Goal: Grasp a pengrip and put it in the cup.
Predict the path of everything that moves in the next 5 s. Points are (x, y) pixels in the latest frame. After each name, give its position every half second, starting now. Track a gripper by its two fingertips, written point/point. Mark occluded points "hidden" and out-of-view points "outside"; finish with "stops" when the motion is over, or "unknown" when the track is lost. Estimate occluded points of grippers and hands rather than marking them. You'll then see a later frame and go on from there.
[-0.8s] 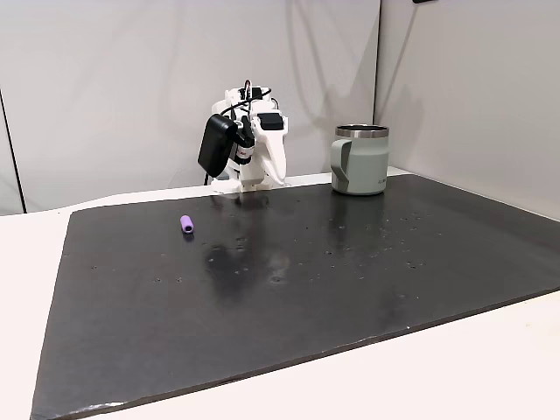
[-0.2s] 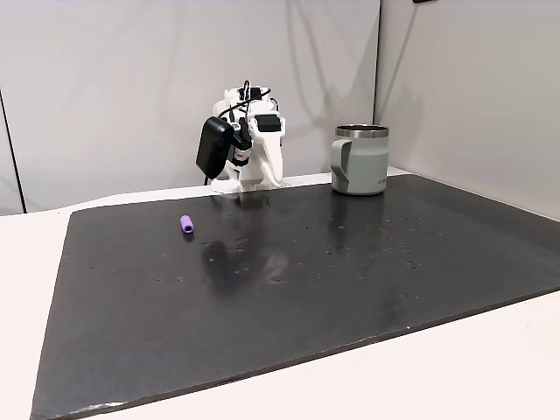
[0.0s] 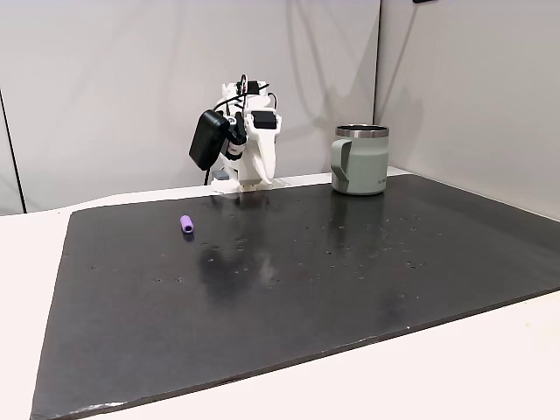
purple pen grip: (186, 224) (186, 224) (186, 224) (186, 224) (186, 224) (186, 224) (186, 224) (189, 224) (203, 206) (217, 189) (268, 152)
white robot gripper: (269, 184)/(271, 179) (251, 150)/(255, 148) (233, 123)/(240, 118) (198, 138)/(215, 136) (165, 160)/(191, 160) (153, 190)/(185, 191) (172, 218)/(207, 220) (180, 227)/(210, 229) (196, 209)/(218, 210) (212, 191)/(225, 191) (263, 155)/(273, 154)

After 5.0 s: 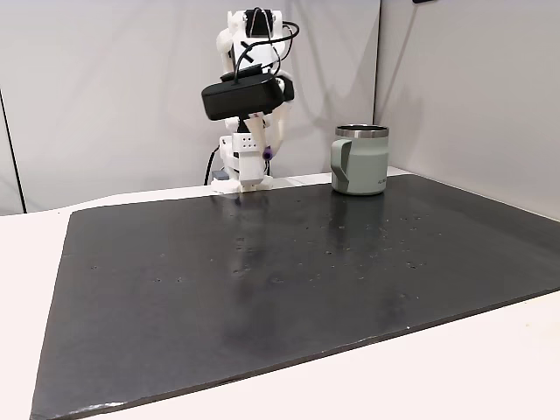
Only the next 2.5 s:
purple pen grip: (268, 152) (327, 124) (359, 113) (361, 112) hidden hidden
white robot gripper: (263, 155)/(273, 154) (322, 127)/(333, 124) (354, 117)/(364, 115) (356, 117)/(367, 114) (357, 118)/(384, 110) (357, 118)/(397, 107)

